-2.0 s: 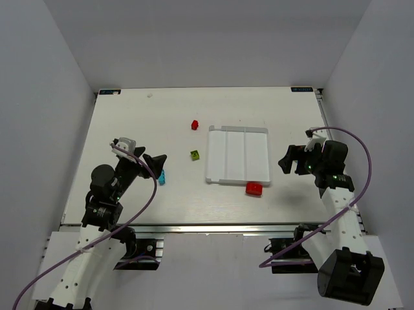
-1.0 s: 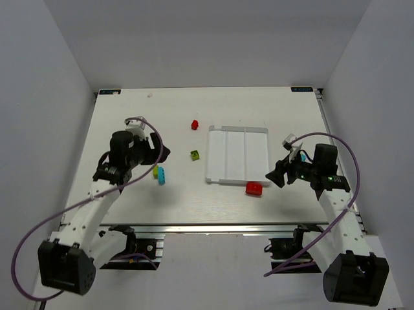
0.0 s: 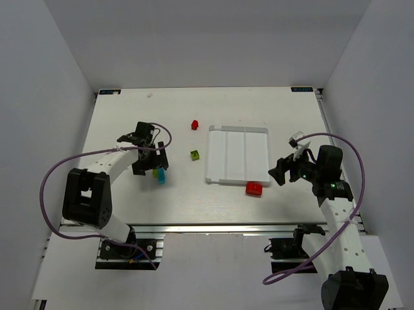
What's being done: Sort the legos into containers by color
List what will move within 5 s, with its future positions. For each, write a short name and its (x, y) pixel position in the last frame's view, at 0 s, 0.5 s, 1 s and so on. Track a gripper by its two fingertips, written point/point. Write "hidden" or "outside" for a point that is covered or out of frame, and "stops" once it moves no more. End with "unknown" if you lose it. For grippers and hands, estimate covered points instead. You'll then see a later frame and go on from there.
long cyan brick: (161, 176) (161, 176) (160, 176) (180, 168) (207, 180) (211, 196) (215, 203) (219, 203) stops
lime green rectangular brick: (156, 172) (156, 172) (155, 172) hidden (212, 169) (218, 185) (224, 193) (228, 194) stops
robot's left gripper: (145, 174)/(165, 169) (148, 176)/(164, 173) (153, 176)/(162, 174) (179, 164)/(187, 163) (211, 176)/(212, 179) (216, 194)/(214, 196) (221, 201)/(219, 203) (224, 202)/(223, 204) stops
robot's right gripper: (269, 170)/(284, 160) (269, 171)/(284, 161) (269, 171)/(284, 161) (258, 179)/(264, 170) (245, 183)/(244, 165) (241, 191)/(237, 166) (234, 203)/(225, 181) (230, 204)/(223, 189) stops

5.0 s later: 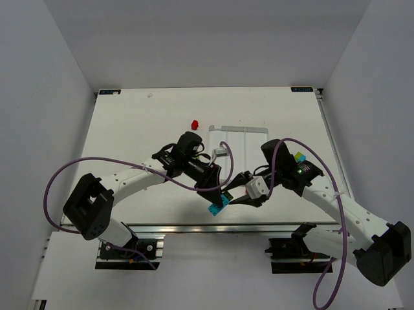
long cyan brick: (219, 205) (219, 205) (218, 205) (222, 201) (220, 191) (214, 187) (213, 187) (214, 187) (214, 188) (210, 175) (215, 157)
lime green rectangular brick: (228, 196) (228, 196) (228, 196) (233, 194) (229, 190) (221, 188) (220, 188) (221, 188) (221, 188) (227, 187) (243, 161)
robot's left gripper: (224, 204)/(223, 206) (225, 204)/(223, 206) (225, 203)/(224, 206) (224, 178)/(230, 186) (197, 173)/(208, 186) (201, 172)/(212, 188) (206, 179)/(214, 195) (208, 187)/(212, 196) (209, 189)/(212, 196) (204, 178)/(208, 184) (208, 161)/(214, 164)
robot's right gripper: (227, 203)/(221, 191) (227, 202)/(221, 191) (226, 201)/(222, 192) (231, 200)/(227, 191) (230, 194)/(230, 186) (222, 189)/(222, 182) (221, 190)/(219, 183) (222, 191)/(220, 184) (223, 190)/(221, 183) (228, 192)/(226, 186) (243, 165)/(247, 159)

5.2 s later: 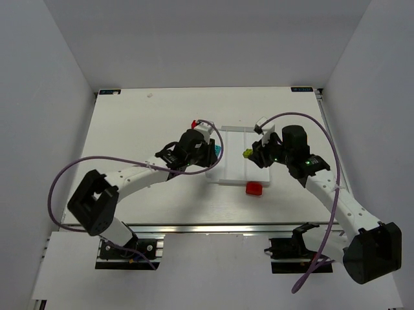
lime green rectangular brick: (248, 154) (250, 155) (245, 153) (238, 154) (237, 157) (237, 157) (237, 157) (237, 157) (237, 157) hidden (237, 157)
small lime green square brick: hidden hidden (195, 155) (195, 155) (195, 155) (195, 155) (195, 155) (195, 155) hidden (237, 169) (237, 169)
robot's left gripper: (209, 156)/(216, 158) (212, 153)/(225, 155) (207, 143)/(211, 143) (171, 153)/(190, 157) (182, 156)/(187, 157) (189, 152)/(203, 149) (186, 157)/(197, 154) (194, 152)/(201, 151) (235, 160)/(242, 161) (232, 157)/(245, 160) (190, 145)/(208, 152)
robot's right gripper: (249, 156)/(254, 151) (251, 157)/(256, 153) (245, 155)/(250, 152) (236, 156)/(244, 150) (254, 140)/(254, 140) (268, 145)/(272, 143) (270, 144)/(274, 142) (277, 142)/(278, 141) (281, 145)/(293, 143) (286, 148)/(302, 145) (296, 155)/(309, 143)

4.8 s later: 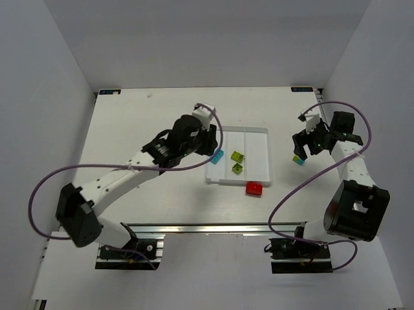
small cyan square brick: (301, 160) hidden hidden hidden (299, 161) (288, 160) (274, 167) (272, 167) stops
lime green sloped brick: (298, 157) hidden hidden (298, 157) (298, 157) (283, 157) (269, 164) hidden hidden (266, 165) (263, 165)
robot's left gripper: (207, 140)/(217, 144) (175, 144)/(195, 152) (174, 143)/(194, 152) (173, 143)/(193, 151) (176, 144)/(195, 152) (225, 154)/(237, 163) (257, 163)/(270, 167) (263, 168)/(271, 169) (261, 169)/(272, 170) (261, 168)/(270, 168) (262, 167)/(268, 167)
robot's right gripper: (295, 152)/(310, 141) (296, 158)/(305, 146) (297, 167)/(306, 156) (299, 167)/(305, 159) (299, 164)/(302, 160) (285, 162)/(288, 156) (269, 173)/(271, 165) stops

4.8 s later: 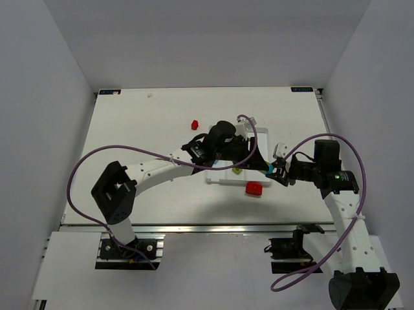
small cyan square brick: (270, 169) (270, 169) (271, 170) (267, 170) (256, 170) hidden (220, 171) stops
lime green sloped brick: (265, 166) (260, 162) (245, 150) (242, 157) (239, 162) stops
robot's left gripper: (262, 167)/(268, 168) (261, 166)/(266, 167) (240, 150)/(246, 151) (231, 160)/(244, 161) (224, 145)/(229, 146) (158, 157)/(176, 159) (153, 161)/(172, 162) (153, 160)/(172, 161) stops
robot's right gripper: (265, 174)/(268, 166) (266, 173)/(268, 165) (269, 175)/(272, 167) (269, 175)/(272, 168) (254, 175)/(257, 168) (224, 161)/(226, 155) (216, 166)/(220, 156) (229, 166)/(230, 165) (253, 190)/(260, 176) (259, 201)/(267, 187) (257, 202)/(265, 188)

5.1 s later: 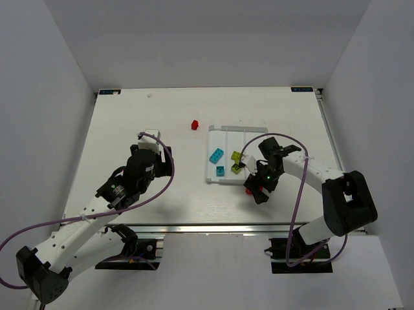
flat red rounded brick: (254, 191) (253, 191) (251, 191) (238, 176) (227, 159) (225, 154) (224, 155) (225, 158) (226, 158) (224, 160) (218, 159)
red curved brick: (254, 187) (254, 187) (252, 187) (240, 174) (231, 157) (229, 152) (228, 153) (229, 155) (230, 156) (232, 153) (242, 146)
robot's left gripper: (152, 157)/(172, 159) (152, 157)/(172, 159) (153, 158)/(173, 159) (181, 162)/(196, 168) (197, 155)/(206, 164) (206, 151)/(215, 162) (212, 151)/(220, 163) (220, 153)/(226, 164) (224, 155)/(227, 160) (223, 154)/(227, 159) (215, 153)/(219, 158)
robot's right gripper: (257, 202)/(264, 188) (254, 198)/(261, 185) (253, 192)/(255, 186) (242, 185)/(243, 178) (229, 160)/(228, 156) (229, 154)/(226, 150) (229, 156)/(226, 153) (230, 158)/(227, 155) (230, 160)/(227, 156) (231, 158)/(228, 155) (241, 148)/(241, 144)

